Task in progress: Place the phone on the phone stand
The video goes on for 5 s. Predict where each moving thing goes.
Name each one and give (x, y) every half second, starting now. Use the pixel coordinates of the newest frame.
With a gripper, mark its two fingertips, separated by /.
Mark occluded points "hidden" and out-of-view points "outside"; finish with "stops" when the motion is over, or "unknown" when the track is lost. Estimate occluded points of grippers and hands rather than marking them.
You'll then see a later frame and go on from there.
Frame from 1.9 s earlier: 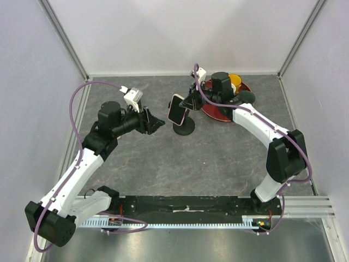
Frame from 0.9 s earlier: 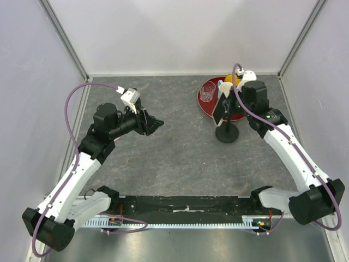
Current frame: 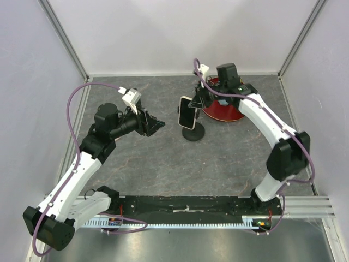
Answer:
phone in cream case: (187, 113) (183, 100) (185, 94) (184, 90) (184, 89) (184, 90) hidden (181, 93) stops
black round-base phone stand: (192, 124) (187, 109) (186, 105) (186, 101) (186, 100) (186, 101) (187, 105) (187, 105) (186, 105) (183, 104) (182, 103)
robot's right gripper: (190, 105)/(191, 103) (184, 93)/(184, 92) (186, 88)/(186, 86) (186, 82)/(186, 81) (184, 89)/(188, 77) (176, 89)/(191, 81) (173, 88)/(192, 86) (175, 88)/(186, 84) (181, 87)/(182, 86) stops

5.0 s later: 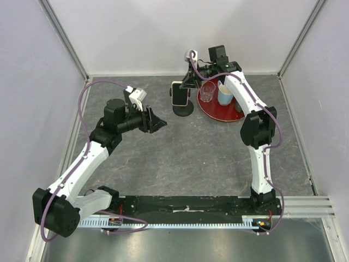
black folding phone stand: (133, 102) (133, 102) (133, 102) (133, 102) (133, 102) (133, 102) (134, 102) (143, 122) (168, 150) (172, 147) (171, 148)
robot's left gripper: (160, 120)/(166, 122) (159, 119)/(165, 122) (146, 114)/(154, 115) (125, 112)/(137, 106) (122, 96)/(136, 94) (126, 94)/(141, 92) (128, 94)/(140, 92) (134, 111)/(146, 110) (161, 137)/(173, 140) (167, 135)/(180, 137) (158, 132)/(176, 133)
robot's right gripper: (179, 87)/(179, 86) (179, 98)/(183, 85) (185, 81)/(198, 70) (183, 79)/(201, 73) (192, 77)/(211, 69) (192, 78)/(211, 69) (192, 78)/(211, 69) (193, 79)/(212, 70) stops

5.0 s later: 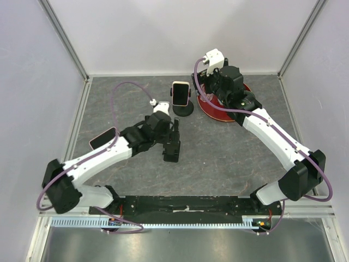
black folding phone stand: (171, 148) (171, 148) (171, 148) (171, 148) (171, 148) (171, 148) (171, 148) (170, 147) (156, 124) (156, 98) (157, 101)
phone in pink case: (105, 139) (105, 139) (105, 139) (106, 139) (114, 138) hidden (115, 138) stops
robot's left gripper: (160, 133)/(177, 135) (105, 125)/(120, 114) (82, 154)/(86, 137) (92, 148)/(95, 135) (111, 148)/(116, 135) (137, 135)/(150, 130) (165, 137)/(181, 140) (166, 137)/(179, 140) (148, 115)/(161, 116) (148, 90)/(159, 90) (151, 92)/(162, 93)
robot's right gripper: (194, 81)/(214, 71) (195, 82)/(214, 72) (196, 84)/(215, 74) (199, 86)/(218, 75) (198, 86)/(217, 75) (198, 86)/(217, 75) (199, 86)/(218, 75) (199, 86)/(218, 75) (203, 84)/(222, 74) (211, 82)/(231, 74) (211, 82)/(230, 74)

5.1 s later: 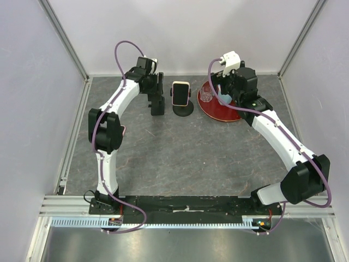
phone in pink case: (115, 138) (115, 138) (115, 138) (115, 138) (115, 138) (116, 138) (122, 138) (122, 137) (122, 137) (122, 133) (130, 113)
robot's left gripper: (151, 93)/(162, 93) (146, 99)/(162, 99) (124, 125)/(141, 126) (102, 131)/(117, 125) (101, 136)/(112, 126) (108, 138)/(119, 127) (114, 139)/(129, 133) (115, 137)/(129, 133) (117, 136)/(128, 133) (117, 134)/(129, 132) (119, 111)/(131, 107)

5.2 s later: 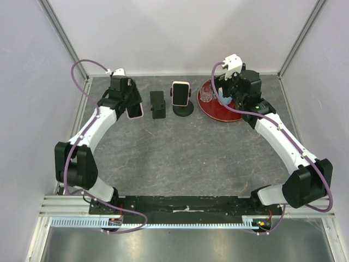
phone in pink case: (134, 105) (151, 92) (158, 93) (158, 94) stops
robot's left gripper: (126, 101)/(138, 97) (145, 85)/(157, 83) (153, 88)/(165, 87) (153, 90)/(165, 90) (152, 91)/(164, 90) (152, 91)/(164, 91) (150, 90)/(163, 90) (150, 90)/(162, 90) (149, 91)/(162, 91) (149, 92)/(161, 92) (148, 93)/(162, 92)

